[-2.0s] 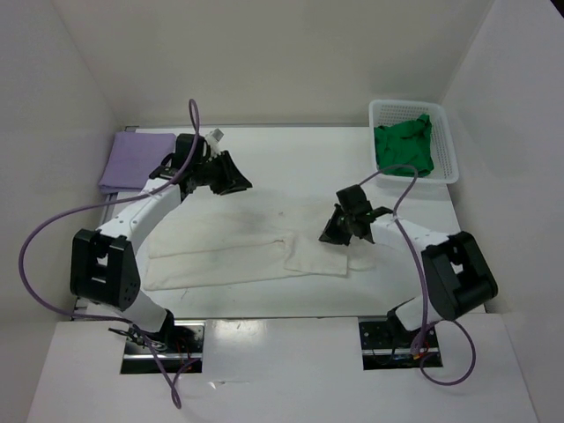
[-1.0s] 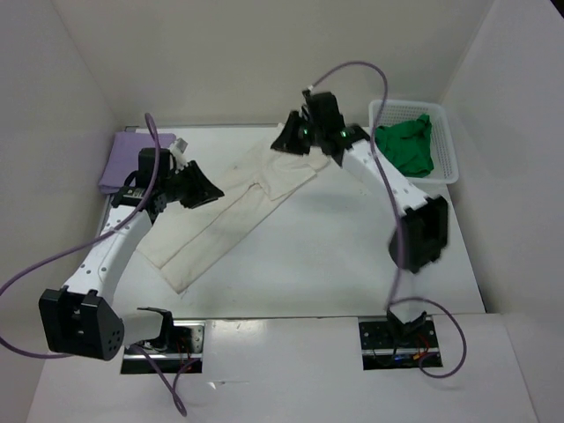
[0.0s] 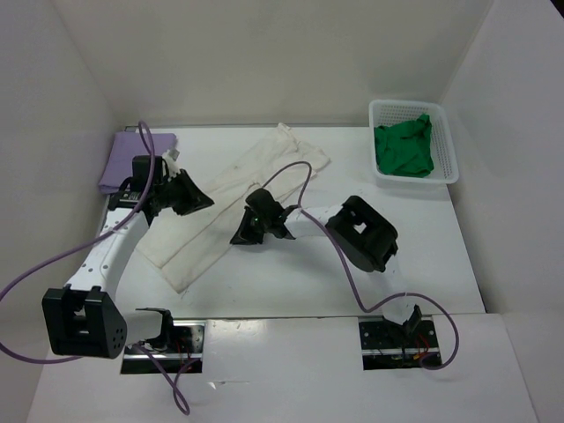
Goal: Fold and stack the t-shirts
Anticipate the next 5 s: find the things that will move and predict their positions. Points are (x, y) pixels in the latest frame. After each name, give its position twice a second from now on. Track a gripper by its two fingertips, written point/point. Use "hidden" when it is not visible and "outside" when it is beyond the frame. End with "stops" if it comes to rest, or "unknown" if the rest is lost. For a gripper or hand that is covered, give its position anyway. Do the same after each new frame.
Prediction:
white t-shirt: (231, 210) (275, 208) (293, 207) (293, 208) (288, 222) (288, 206) (289, 189) stops
robot's left gripper: (212, 202)/(212, 202) (240, 229)/(249, 226) (247, 285)/(260, 282) (255, 288)/(262, 286) (248, 305)/(248, 305) (249, 230)/(249, 230) (254, 196)/(254, 196) (247, 186)/(253, 183) (265, 239)/(270, 237) (260, 230)/(268, 227) (249, 240)/(259, 233)
robot's right gripper: (233, 241)/(233, 241) (317, 221)/(326, 227) (327, 266)/(337, 275) (326, 286)/(331, 293) (316, 304)/(316, 304) (327, 229)/(327, 229) (321, 191)/(321, 191) (320, 180)/(321, 181) (276, 201)/(276, 201) (291, 178)/(291, 178) (318, 212)/(329, 221)

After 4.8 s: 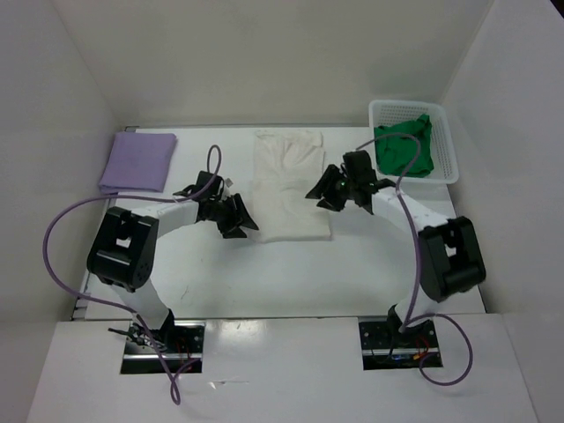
white t-shirt: (290, 187) (290, 187) (286, 210) (284, 218) (287, 206) (289, 198) (289, 197) (288, 197) (287, 196) (290, 195) (237, 185)
robot's left gripper: (247, 235)/(258, 228) (254, 240)/(261, 235) (254, 247)/(254, 247) (243, 245)/(243, 245) (259, 179)/(259, 179) (242, 163)/(252, 156) (278, 211)/(279, 211) (269, 222)/(280, 217) (237, 209)/(254, 197) (263, 198)/(267, 196) (267, 145)/(267, 145)
robot's right gripper: (308, 196)/(317, 203) (322, 228)/(332, 235) (321, 240)/(321, 240) (318, 250)/(318, 250) (324, 181)/(324, 181) (315, 160)/(325, 169) (287, 177)/(287, 177) (277, 175)/(277, 175) (274, 157)/(284, 164) (308, 138)/(320, 146) (336, 171)/(348, 181)

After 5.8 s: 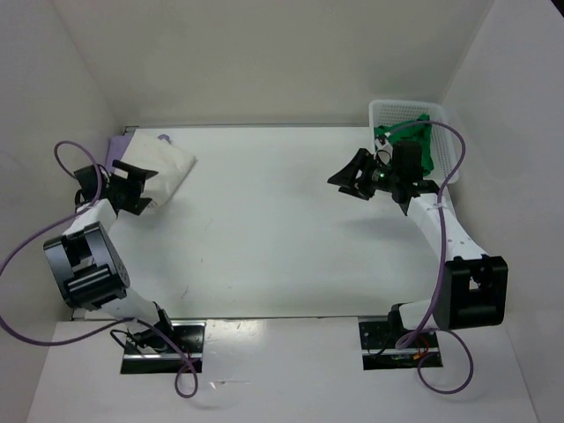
green t-shirt: (404, 148) (404, 148) (404, 148) (404, 148) (395, 138) (368, 122) (351, 130) (321, 145) (270, 176) (287, 207) (294, 209)
robot's left gripper: (150, 197)/(155, 173) (156, 183)/(167, 165) (257, 205)/(266, 202) (262, 218)/(272, 215) (260, 195)/(271, 190) (206, 173)/(216, 162) (181, 171)/(190, 158) (186, 177)/(194, 165) (186, 177)/(195, 164) (195, 195)/(207, 183) (226, 210)/(239, 203)
robot's right gripper: (329, 180)/(339, 188) (349, 161)/(349, 161) (390, 142)/(402, 153) (394, 151)/(394, 151) (428, 80)/(428, 80) (324, 26)/(324, 26) (316, 80)/(316, 80) (290, 90)/(290, 90) (306, 83)/(306, 83) (350, 194)/(352, 196) (358, 192)/(365, 198)

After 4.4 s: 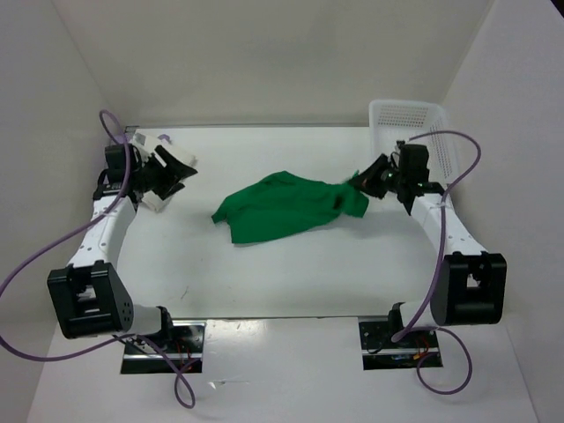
green t-shirt: (286, 207) (293, 209) (294, 210) (294, 210) (276, 193) (274, 207) (272, 224) (274, 216) (276, 209) stops
robot's left gripper: (185, 184)/(196, 171) (227, 211)/(242, 203) (229, 214)/(243, 207) (233, 210)/(233, 210) (219, 160)/(219, 160) (198, 203)/(207, 197) (211, 222)/(215, 219) (223, 157)/(223, 157) (211, 174)/(218, 169) (214, 196)/(217, 194) (210, 199)/(218, 193)
robot's right gripper: (350, 181)/(350, 181) (357, 191)/(364, 197) (355, 194)/(367, 204) (359, 214)/(364, 219) (343, 204)/(343, 204) (345, 232)/(345, 232) (345, 233)/(345, 233) (342, 231)/(342, 231) (341, 228)/(341, 228) stops

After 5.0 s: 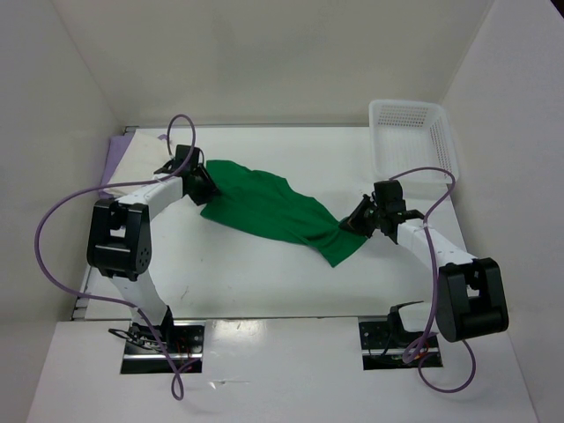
green t-shirt: (276, 210) (276, 210) (274, 209) (271, 210) (270, 211) (267, 211) (256, 214) (243, 217) (236, 219) stops
robot's left gripper: (210, 199)/(218, 193) (214, 195)/(214, 195) (207, 210)/(207, 210) (198, 247)/(209, 232) (208, 252)/(213, 244) (210, 236)/(210, 236) (160, 202)/(160, 202) (171, 210)/(171, 210) (177, 211)/(177, 211) stops
robot's right gripper: (340, 226)/(340, 226) (340, 224)/(340, 224) (339, 223)/(339, 223) (339, 229)/(339, 229) (338, 229)/(338, 229) (338, 229)/(338, 229) (340, 237)/(341, 239) (314, 263)/(319, 265) (305, 257)/(308, 259) stops

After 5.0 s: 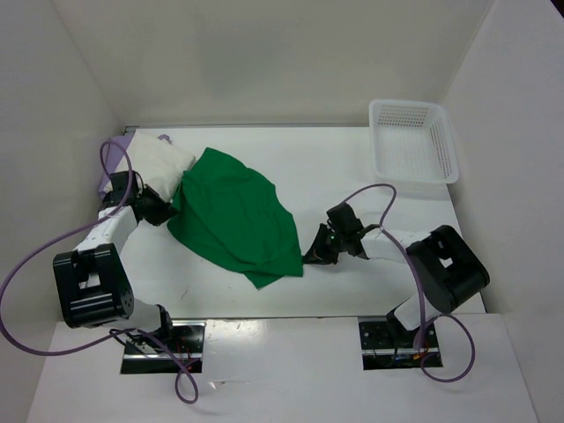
green t-shirt: (236, 219) (242, 213) (280, 159) (281, 177) (277, 176) (269, 153) (264, 168) (268, 194) (268, 190) (267, 186) (267, 182)
robot's left gripper: (177, 211)/(177, 211) (187, 195)/(187, 195) (145, 92)/(145, 92) (141, 94)/(141, 94) (170, 108)/(170, 108) (144, 72)/(144, 72) (164, 204)/(164, 204) (170, 227)/(170, 227) (173, 203)/(173, 203) (178, 190)/(178, 190) (173, 187)/(180, 179)
robot's right gripper: (304, 260)/(305, 261) (314, 228)/(314, 228) (404, 82)/(404, 82) (385, 69)/(385, 69) (370, 59)/(370, 59) (384, 61)/(384, 61) (365, 208)/(365, 208) (359, 243)/(359, 243) (348, 192)/(348, 192) (344, 171)/(344, 171) (343, 164)/(348, 167)

